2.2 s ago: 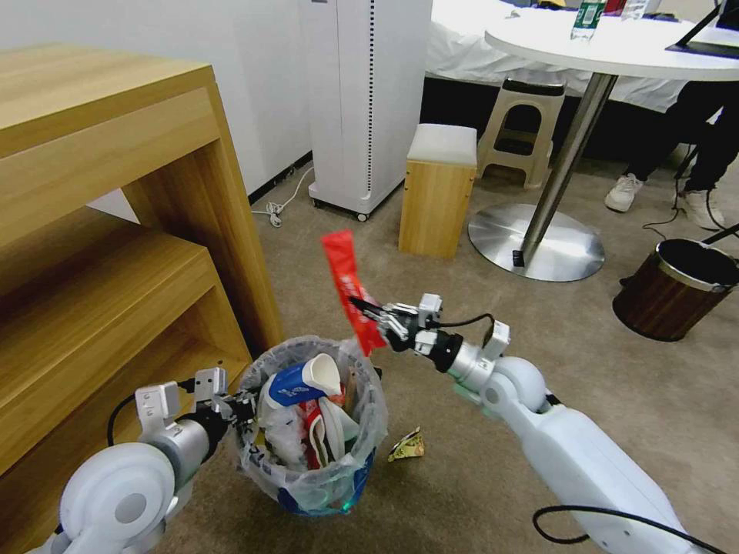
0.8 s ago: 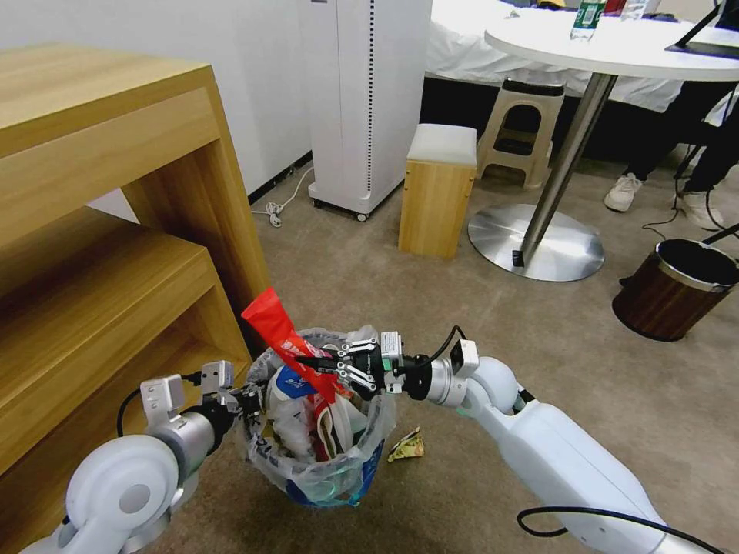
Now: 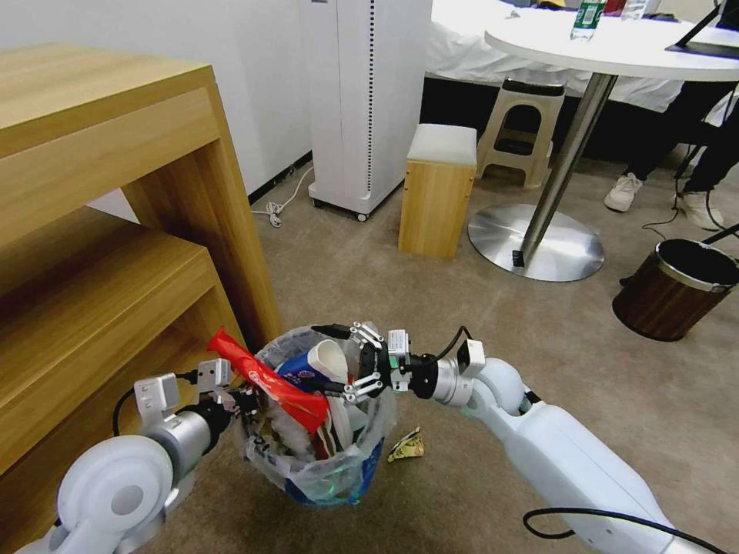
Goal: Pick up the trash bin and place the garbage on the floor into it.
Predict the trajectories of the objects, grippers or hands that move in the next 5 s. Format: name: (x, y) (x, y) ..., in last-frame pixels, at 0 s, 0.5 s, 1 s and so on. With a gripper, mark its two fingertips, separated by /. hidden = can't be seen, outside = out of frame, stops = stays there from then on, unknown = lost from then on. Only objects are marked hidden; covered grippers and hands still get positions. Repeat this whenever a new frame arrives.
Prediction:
blue trash bin with plastic liner: (318, 414) (289, 406) (274, 402) (278, 405) (282, 408) stops
long red wrapper: (273, 383) (252, 382) (241, 384) (247, 391) (252, 397) stops
crumpled yellow snack wrapper: (406, 446) (406, 446) (406, 446) (406, 446) (406, 446) (412, 446) (422, 447) (426, 448) stops
robot's left gripper: (265, 382)/(265, 382) (230, 373)/(231, 373) (222, 373)/(222, 373) (228, 376)/(228, 376) stops
robot's right gripper: (318, 330)/(308, 384) (381, 278)/(352, 317) (430, 334)/(396, 355) (417, 388)/(389, 413) (412, 419)/(378, 433) (416, 422)/(381, 434) (445, 425)/(410, 437) (442, 428)/(408, 445) (439, 407)/(415, 438) (429, 411)/(421, 451) (408, 430)/(406, 474)

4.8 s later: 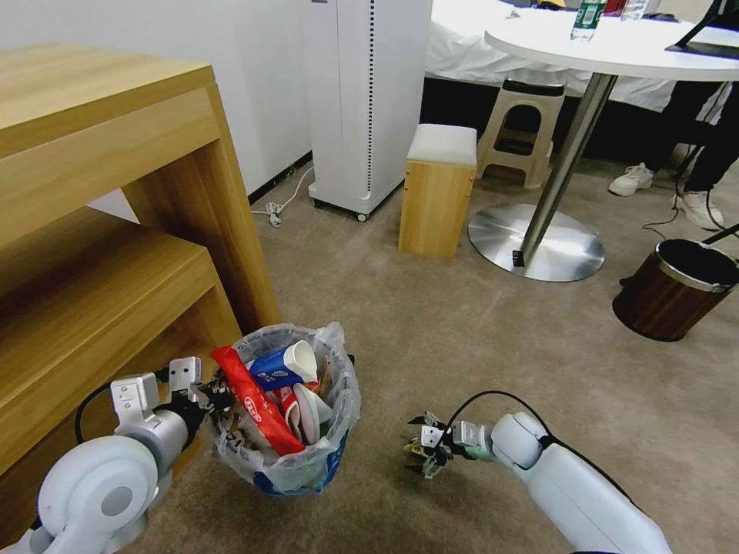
blue trash bin with plastic liner: (284, 410) (284, 409) (284, 409) (286, 410) (293, 416) (301, 422) (306, 425) (310, 424) (314, 424) (309, 423) (292, 431)
long red wrapper: (255, 400) (255, 400) (255, 400) (257, 402) (264, 407) (271, 413) (276, 415) (280, 414) (283, 413) (278, 413) (262, 423)
crumpled yellow snack wrapper: (424, 448) (430, 458) (436, 463) (432, 453) (387, 397) (342, 342) (321, 334) (314, 357) (307, 380) (291, 429) (283, 443)
robot's left gripper: (233, 379)/(233, 379) (232, 379)/(232, 379) (233, 379)/(234, 379) (233, 378)/(233, 378) (234, 378)/(234, 378) (251, 391)/(252, 391) (252, 393)/(253, 393) (258, 390)/(258, 390) (262, 390)/(263, 390) (261, 389)/(262, 389) (232, 409)/(233, 409)
robot's right gripper: (411, 424)/(408, 468) (416, 443)/(415, 475) (430, 462)/(430, 468) (431, 457)/(431, 457) (394, 383)/(394, 383) (336, 319)/(336, 320) (315, 305)/(315, 306) (310, 350)/(310, 350) (310, 357)/(309, 361) (321, 341)/(313, 382) (462, 241)/(418, 261)

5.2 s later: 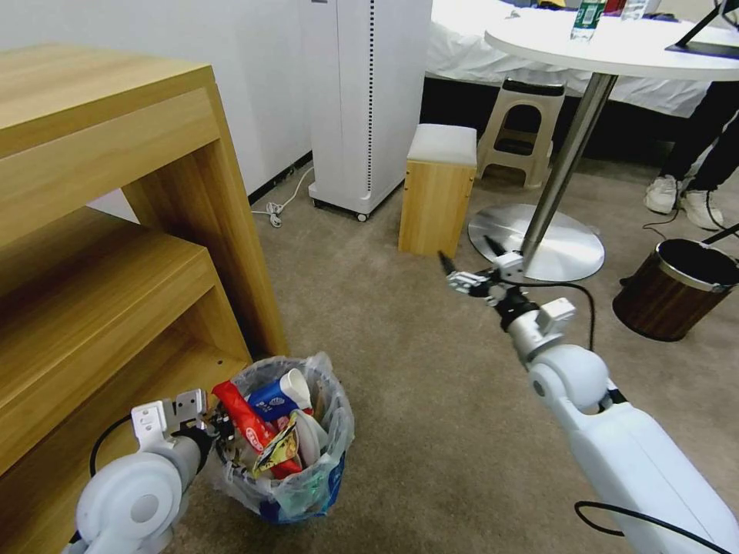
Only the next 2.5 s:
blue trash bin with plastic liner: (284, 437) (288, 447) stops
long red wrapper: (254, 429) (263, 440) stops
crumpled yellow snack wrapper: (277, 447) (284, 459) (284, 467) stops
robot's left gripper: (229, 418)/(229, 418) (239, 431)/(239, 431) (210, 409)/(240, 401) (202, 349)/(260, 354) (170, 360)/(232, 362) (168, 375)/(227, 372)
robot's right gripper: (494, 237)/(447, 251) (503, 240)/(456, 253) (509, 247)/(462, 260) (563, 279)/(509, 285) (661, 336)/(592, 335) (675, 337)/(604, 335)

